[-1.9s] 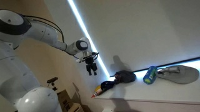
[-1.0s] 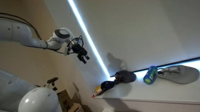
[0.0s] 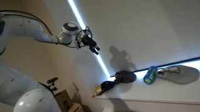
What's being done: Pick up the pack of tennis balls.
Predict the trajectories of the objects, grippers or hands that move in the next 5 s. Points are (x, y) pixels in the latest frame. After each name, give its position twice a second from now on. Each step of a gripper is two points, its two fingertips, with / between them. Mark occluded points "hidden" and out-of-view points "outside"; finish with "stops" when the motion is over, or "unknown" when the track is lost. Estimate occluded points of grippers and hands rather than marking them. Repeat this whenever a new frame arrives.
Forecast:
gripper: (100, 50)/(99, 54) (115, 64)/(113, 66) (115, 66)/(109, 68) (112, 65)/(105, 68) (108, 69)/(100, 71) (106, 73)/(98, 75) (108, 71)/(99, 74) (123, 57)/(117, 63) (136, 53)/(127, 58) (140, 54)/(130, 57) (136, 49)/(129, 53)

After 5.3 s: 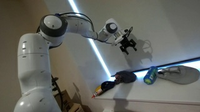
gripper: (136, 50)/(129, 54) (144, 69)/(134, 71) (145, 68)/(135, 71) (152, 73)/(143, 74) (155, 71)/(146, 73) (154, 73)/(145, 74) (153, 73)/(144, 74) (153, 74)/(144, 75) (153, 74)/(144, 75) (152, 75)/(145, 75) (153, 73)/(146, 74)

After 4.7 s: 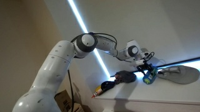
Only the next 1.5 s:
blue pack of tennis balls: (150, 75) (153, 73) (167, 74) (182, 76)
grey shoe: (179, 74) (180, 74) (188, 75) (196, 75)
gripper: (152, 75)/(145, 75) (154, 72)/(148, 73) (164, 65)/(157, 65) (180, 46)/(171, 48)

